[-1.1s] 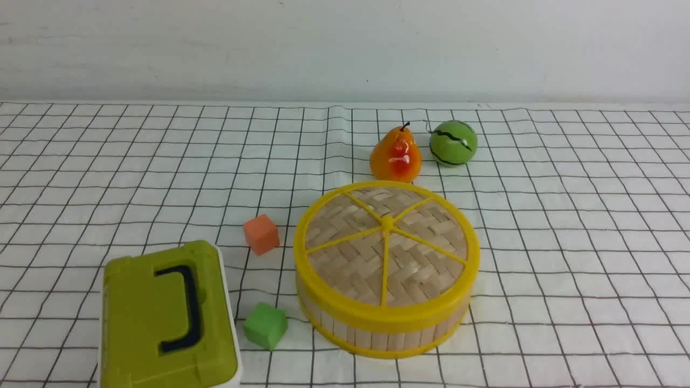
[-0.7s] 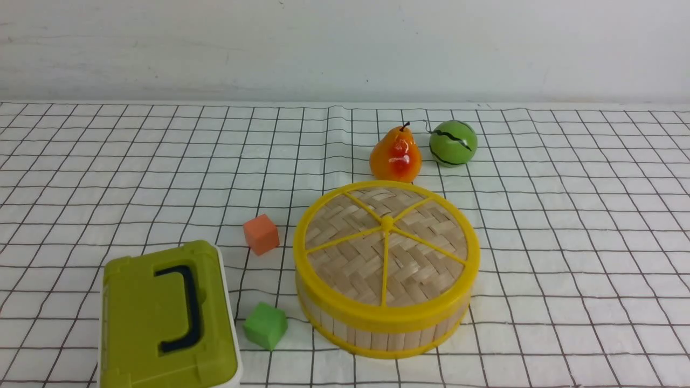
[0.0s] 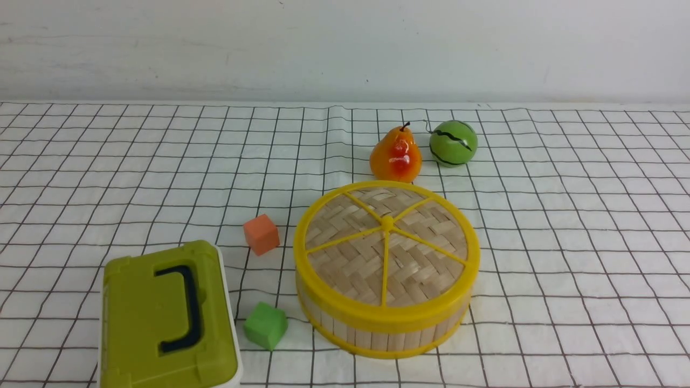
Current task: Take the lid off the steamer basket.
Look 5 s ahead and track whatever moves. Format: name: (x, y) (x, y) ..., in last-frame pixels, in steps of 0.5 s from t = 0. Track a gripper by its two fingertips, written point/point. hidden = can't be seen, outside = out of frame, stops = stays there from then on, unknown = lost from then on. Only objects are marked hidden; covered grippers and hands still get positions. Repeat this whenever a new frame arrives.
yellow-rimmed woven steamer lid: (387, 252) (387, 252) (387, 252) (387, 252) (387, 252) (387, 252) (388, 252) (394, 250) (399, 248) (445, 211) (588, 200)
robot's right gripper: outside outside outside outside outside (537, 205)/(538, 204) (423, 210)/(446, 194) (371, 223)/(391, 207) (381, 227)/(390, 220) (421, 167)/(430, 161) (613, 170)/(625, 168)

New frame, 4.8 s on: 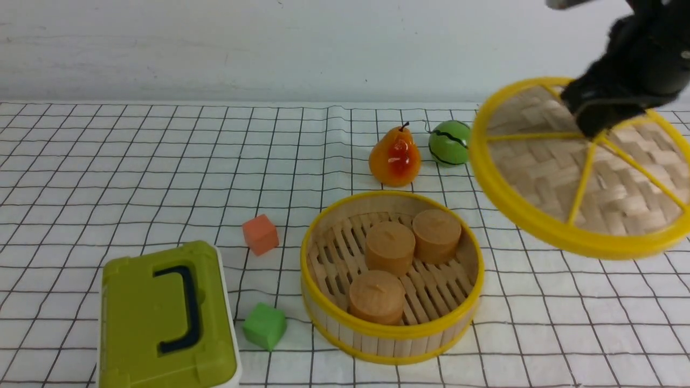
yellow-rimmed woven steamer lid: (588, 167) (589, 265) (582, 275) stops
robot's right gripper: (580, 123)/(591, 119) (592, 228)/(602, 227) (567, 242)/(593, 239) (634, 141)/(652, 139) outside outside outside outside outside stops

